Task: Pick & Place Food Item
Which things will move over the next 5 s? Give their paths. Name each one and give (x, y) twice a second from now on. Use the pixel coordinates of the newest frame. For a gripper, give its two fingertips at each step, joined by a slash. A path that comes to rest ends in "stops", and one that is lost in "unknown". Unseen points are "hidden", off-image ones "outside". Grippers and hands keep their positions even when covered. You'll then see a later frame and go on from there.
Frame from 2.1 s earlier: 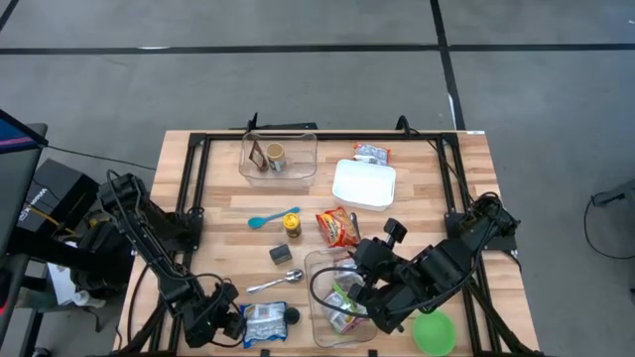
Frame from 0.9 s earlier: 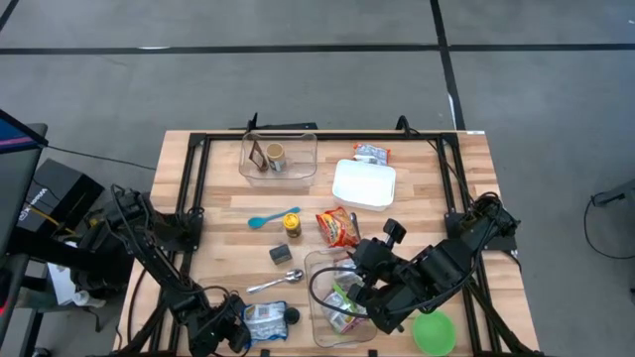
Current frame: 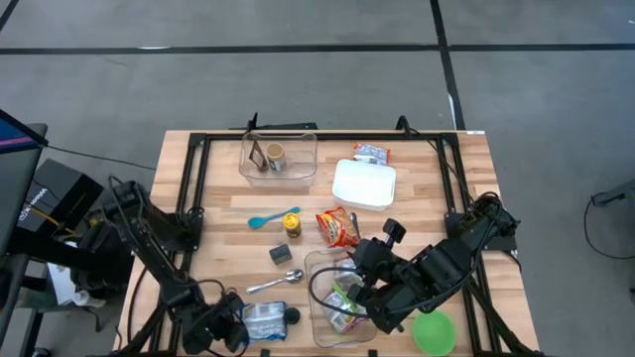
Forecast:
blue snack bag: (263, 322) (252, 304) (255, 275) (266, 251) (268, 249) (268, 254) (268, 257) (267, 262) stops
robot's left gripper: (246, 342)/(246, 342) (241, 318)/(241, 318) (246, 277)/(246, 277) (254, 254)/(254, 254) (256, 252)/(256, 252) (255, 255)/(255, 255) (255, 254)/(255, 254) (252, 259)/(252, 259) (249, 267)/(249, 267) stops
robot's right gripper: (348, 250)/(351, 245) (348, 250)/(351, 245) (348, 250)/(351, 245) (341, 249)/(344, 244) (326, 269)/(328, 264) (297, 292)/(299, 287) (289, 287)/(290, 282) (295, 273)/(296, 268) (299, 273)/(300, 267) (294, 267)/(294, 259) (287, 283)/(286, 268)

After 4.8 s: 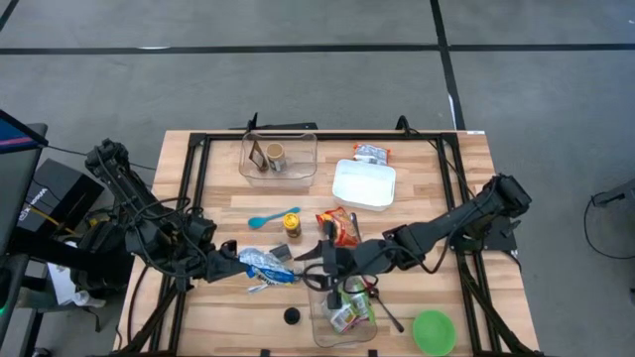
blue snack bag: (268, 267) (267, 264) (268, 263) (267, 259) (267, 258) (268, 258) (269, 258) (272, 265) (282, 277) (306, 266) (330, 255)
robot's left gripper: (249, 268)/(249, 268) (249, 268)/(249, 268) (251, 264)/(251, 264) (253, 261)/(253, 261) (252, 260)/(252, 260) (254, 256)/(254, 256) (254, 257)/(254, 257) (253, 268)/(251, 269) (261, 277)/(254, 284) (255, 295)/(247, 302) (262, 285)/(256, 293)
robot's right gripper: (294, 277)/(294, 263) (284, 277)/(283, 263) (284, 279)/(284, 267) (284, 273)/(284, 262) (282, 272)/(282, 256) (281, 268)/(281, 259) (282, 266)/(282, 265) (288, 273)/(288, 273) (301, 285)/(301, 285) (321, 278)/(321, 278) (348, 259)/(348, 259)

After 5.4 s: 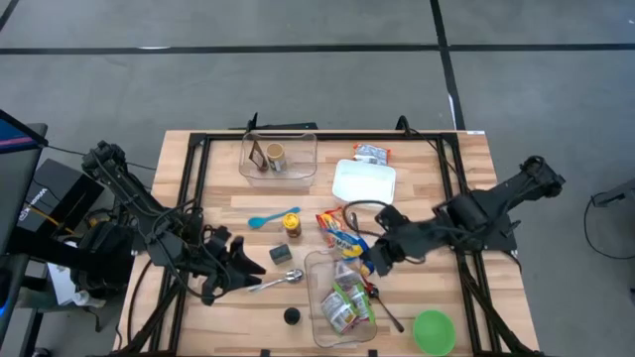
blue snack bag: (349, 246) (346, 256) (343, 265) (340, 275) (339, 275) (337, 275) (334, 274) stops
robot's left gripper: (265, 273)/(261, 282) (266, 270)/(263, 278) (266, 270)/(263, 278) (266, 270)/(263, 278) (266, 268)/(263, 277) (266, 268)/(263, 276) (266, 268)/(263, 276) (267, 263)/(265, 271) (268, 256)/(266, 263) (268, 256)/(266, 264) (262, 255)/(263, 265)
robot's right gripper: (361, 257)/(361, 257) (346, 269)/(346, 269) (345, 286)/(345, 286) (348, 276)/(348, 276) (347, 271)/(348, 271) (347, 270)/(348, 269) (343, 264)/(347, 262) (343, 260)/(345, 258) (347, 234)/(347, 233) (344, 230)/(345, 229) (343, 228)/(343, 228)

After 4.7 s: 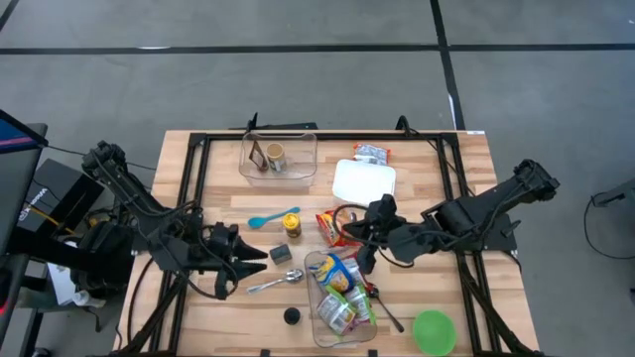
robot's left gripper: (268, 256)/(267, 266) (254, 252)/(256, 261) (244, 259)/(245, 262) (261, 260)/(261, 261) (279, 238)/(279, 238) (286, 254)/(286, 254) (279, 252)/(279, 252) (279, 252)/(279, 252) (276, 251)/(279, 259) (276, 241)/(283, 255) (278, 243)/(284, 255)
robot's right gripper: (343, 228)/(343, 228) (343, 227)/(343, 227) (343, 222)/(343, 222) (345, 218)/(345, 218) (349, 216)/(349, 216) stops

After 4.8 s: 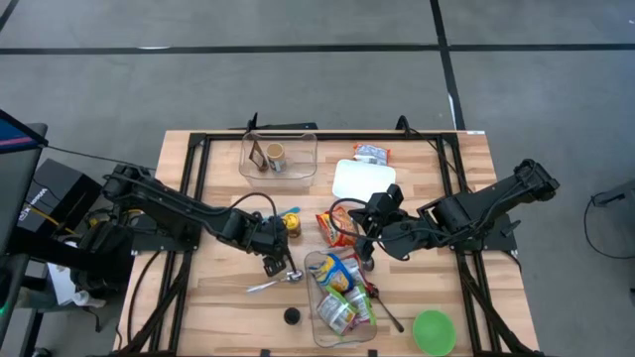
small dark box: (281, 254) (281, 254) (281, 254) (281, 254) (281, 254) (282, 255) (285, 257) (286, 255) (290, 247) (296, 230) (299, 199)
robot's left gripper: (274, 241)/(281, 254) (276, 243)/(282, 255) (276, 245)/(281, 256) (277, 247)/(280, 254) (277, 247)/(280, 254) (280, 248)/(284, 254) (283, 248)/(287, 255) (283, 249)/(287, 255) (283, 244)/(286, 250) (286, 227)/(289, 234) (290, 196)/(294, 202)

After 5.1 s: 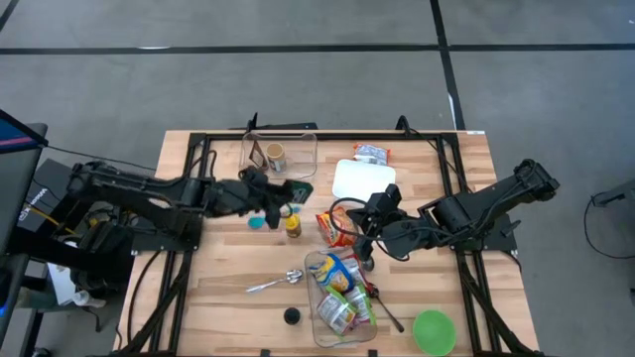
small dark box: (299, 191) (293, 164) (280, 157) (266, 162) (265, 168) (267, 171) stops
robot's left gripper: (289, 189)/(294, 195) (286, 162)/(291, 165) (275, 153)/(280, 159) (260, 159)/(264, 166) (263, 162)/(267, 168) (266, 169)/(268, 175) (267, 169)/(270, 176) (267, 169)/(270, 176) (267, 169)/(270, 176) (266, 167)/(271, 177) (265, 161)/(270, 169)

